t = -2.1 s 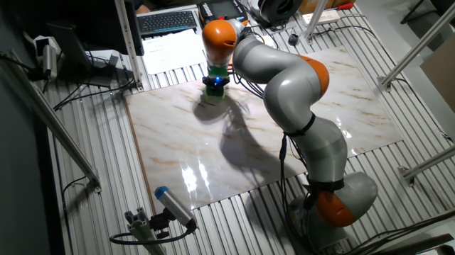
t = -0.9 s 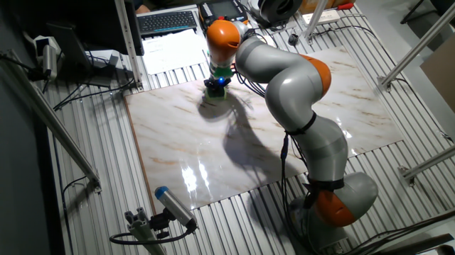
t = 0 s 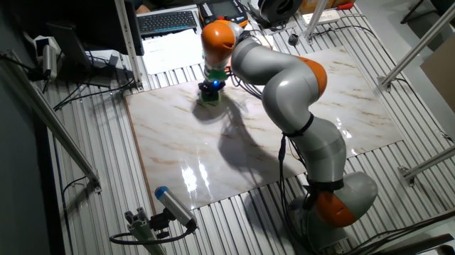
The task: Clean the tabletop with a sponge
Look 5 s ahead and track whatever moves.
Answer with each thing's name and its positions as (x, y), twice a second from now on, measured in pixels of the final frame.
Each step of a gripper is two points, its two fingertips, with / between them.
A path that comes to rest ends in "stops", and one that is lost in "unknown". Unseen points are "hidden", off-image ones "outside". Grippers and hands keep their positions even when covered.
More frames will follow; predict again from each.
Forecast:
green sponge: (210, 98) (204, 105) (203, 108) (201, 111) (200, 114) (201, 118) (204, 119) (208, 117) (211, 115) (216, 116) (220, 116)
gripper: (209, 94)/(210, 94) (203, 101)/(204, 101) (200, 106)/(201, 106) (200, 108)/(200, 108) (199, 112)/(200, 112) (199, 116)/(200, 116) (203, 117)/(204, 117) (210, 113)/(210, 113) (212, 111)/(212, 111) (216, 113)/(216, 113) (222, 112)/(223, 112)

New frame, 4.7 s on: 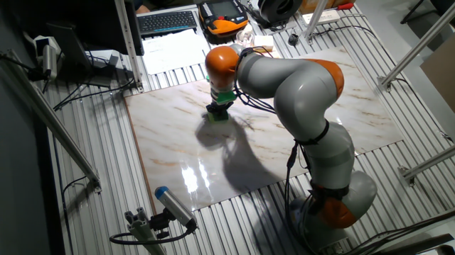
green sponge: (218, 116) (222, 115) (219, 117) (218, 118) (216, 118) (209, 120) (203, 122) (199, 120) (203, 113) (207, 106) (209, 101)
gripper: (218, 113)/(219, 113) (222, 112)/(223, 112) (217, 116)/(218, 116) (218, 115)/(219, 115) (216, 115)/(216, 115) (209, 117)/(210, 117) (202, 119)/(203, 119) (199, 119)/(199, 119) (203, 110)/(204, 110) (206, 103)/(206, 102) (208, 96)/(209, 96)

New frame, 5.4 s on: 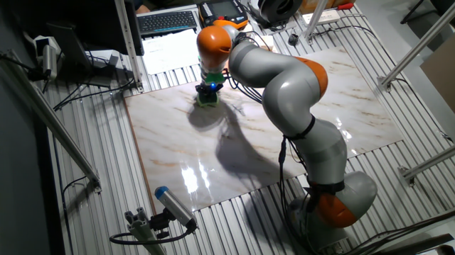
green sponge: (208, 101) (207, 101) (206, 102) (202, 106) (201, 108) (200, 111) (198, 115) stops
gripper: (207, 95)/(208, 95) (206, 97)/(207, 97) (205, 98)/(206, 98) (201, 102)/(201, 102) (198, 106)/(198, 106) (198, 108)/(199, 108) (197, 113)/(198, 112) stops

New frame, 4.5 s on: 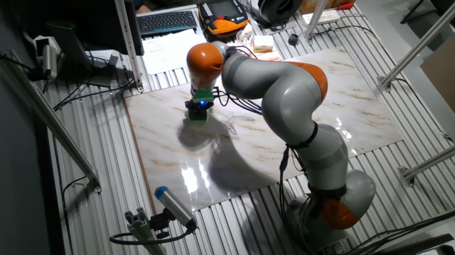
green sponge: (198, 115) (198, 115) (198, 115) (198, 118) (197, 122) (196, 127) (195, 131) (196, 131) (197, 132) (197, 135) (197, 138)
gripper: (197, 112)/(198, 112) (197, 112)/(198, 112) (198, 112)/(198, 112) (197, 115)/(198, 115) (197, 118)/(198, 117) (196, 123)/(196, 122) (194, 127)/(195, 127) (195, 128)/(196, 128) (197, 130)/(197, 129) (197, 131)/(197, 131) (197, 134)/(197, 134)

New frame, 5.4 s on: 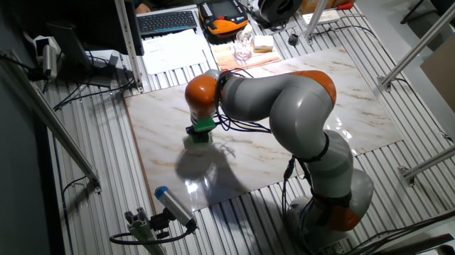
green sponge: (199, 140) (203, 135) (208, 130) (213, 125) (215, 120) stops
gripper: (199, 134)/(200, 134) (205, 129)/(206, 129) (209, 127)/(209, 126) (212, 121)/(213, 121) (215, 116)/(216, 116) (217, 112)/(218, 112) stops

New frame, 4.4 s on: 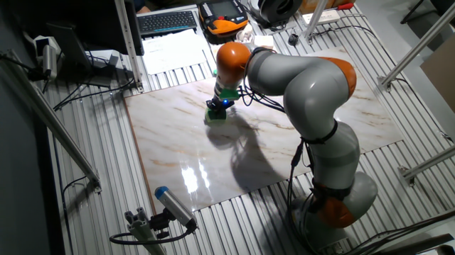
green sponge: (216, 116) (216, 116) (216, 116) (216, 116) (216, 116) (218, 115) (221, 114) (228, 111) (237, 109) (240, 109) (242, 108)
gripper: (216, 111)/(217, 111) (216, 112)/(217, 112) (217, 111)/(217, 111) (217, 112)/(217, 111) (217, 112)/(217, 111) (217, 112)/(217, 111) (220, 109)/(221, 109) (228, 107)/(228, 107) (236, 105)/(237, 105) (241, 104)/(242, 104) (241, 104)/(242, 103)

